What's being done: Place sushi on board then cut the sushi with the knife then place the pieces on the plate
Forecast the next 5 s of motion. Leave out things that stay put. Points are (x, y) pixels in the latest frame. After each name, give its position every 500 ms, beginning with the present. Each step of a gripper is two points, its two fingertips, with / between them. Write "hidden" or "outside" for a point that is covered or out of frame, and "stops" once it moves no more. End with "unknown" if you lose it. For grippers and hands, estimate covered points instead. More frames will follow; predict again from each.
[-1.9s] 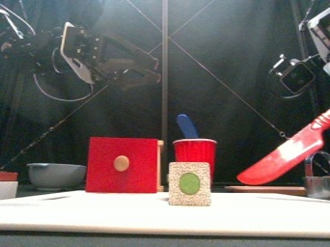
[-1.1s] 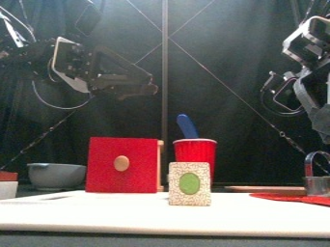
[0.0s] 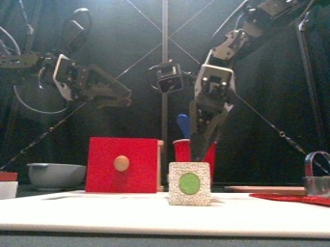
green-wrapped sushi piece with green centre: hidden hidden hidden (249, 166) (247, 184) stops
sushi piece with red centre: hidden hidden hidden hidden hidden hidden hidden hidden (241, 155) (260, 171) (269, 181)
robot's left gripper: (122, 98)/(120, 91) (112, 108)/(110, 101) (112, 108)/(110, 101) (112, 108)/(110, 101) (110, 108)/(108, 101) (112, 106)/(109, 98) (111, 106)/(109, 99) (110, 108)/(109, 100) (110, 108)/(109, 100) (110, 108)/(109, 100) (109, 101)/(107, 92)
robot's right gripper: (199, 141)/(199, 153) (190, 161)/(192, 169) (228, 136)/(229, 146) (245, 165)/(256, 168) (233, 165)/(250, 171) (216, 131)/(217, 142) (181, 146)/(183, 153) (186, 158)/(187, 163) (223, 153)/(224, 156) (259, 156)/(269, 159) (258, 168)/(277, 172)

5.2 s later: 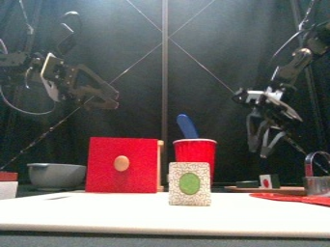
sushi piece with red centre: hidden hidden hidden hidden hidden (290, 165) (287, 178) (287, 182) stops
rice-patterned sushi piece with green centre: (190, 184) (190, 184) (190, 184) (190, 184) (190, 184) (190, 184) (190, 184) (190, 184) (190, 184) (191, 183) (214, 179)
robot's left gripper: (109, 100)/(106, 90) (110, 100)/(107, 90) (110, 101)/(108, 91) (108, 104)/(106, 95) (106, 108)/(105, 100) (105, 109)/(104, 101) (102, 111)/(102, 104) (102, 112)/(101, 105) (106, 109)/(107, 101) stops
robot's right gripper: (251, 144)/(266, 152) (202, 123)/(205, 135) (203, 135)/(196, 147) (203, 154)/(197, 161) (207, 158)/(206, 162) (281, 150)/(291, 154) (284, 164)/(299, 166) (269, 151)/(287, 157) (207, 127)/(210, 137) (187, 143)/(187, 154) (222, 147)/(219, 152)

